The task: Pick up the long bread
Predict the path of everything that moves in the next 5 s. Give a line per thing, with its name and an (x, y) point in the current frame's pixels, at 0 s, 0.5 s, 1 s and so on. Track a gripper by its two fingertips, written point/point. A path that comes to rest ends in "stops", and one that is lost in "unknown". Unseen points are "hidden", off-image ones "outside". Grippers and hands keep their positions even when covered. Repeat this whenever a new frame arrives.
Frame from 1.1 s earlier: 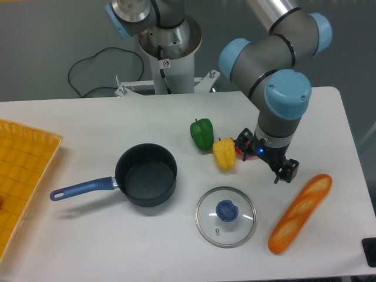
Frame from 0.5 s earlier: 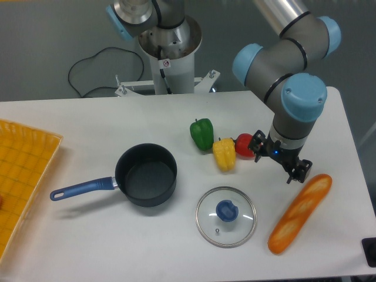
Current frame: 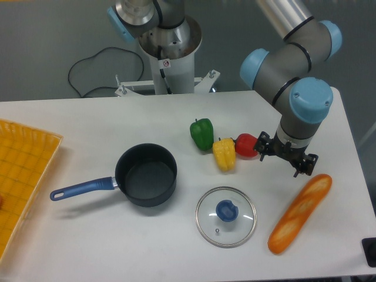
long bread loaf: (300, 213) (300, 213) (300, 213) (300, 213) (300, 213) (300, 213) (300, 213) (297, 211) (294, 206) (289, 196) (266, 179)
gripper: (295, 173)/(264, 159) (309, 174)/(277, 166) (317, 187)/(284, 181) (324, 192)/(292, 182) (324, 196)/(293, 185) (322, 199)/(297, 190) (319, 199)/(299, 192) (309, 196)/(307, 195) (308, 188)/(308, 188) (305, 179)/(305, 179) (278, 160)/(278, 160)

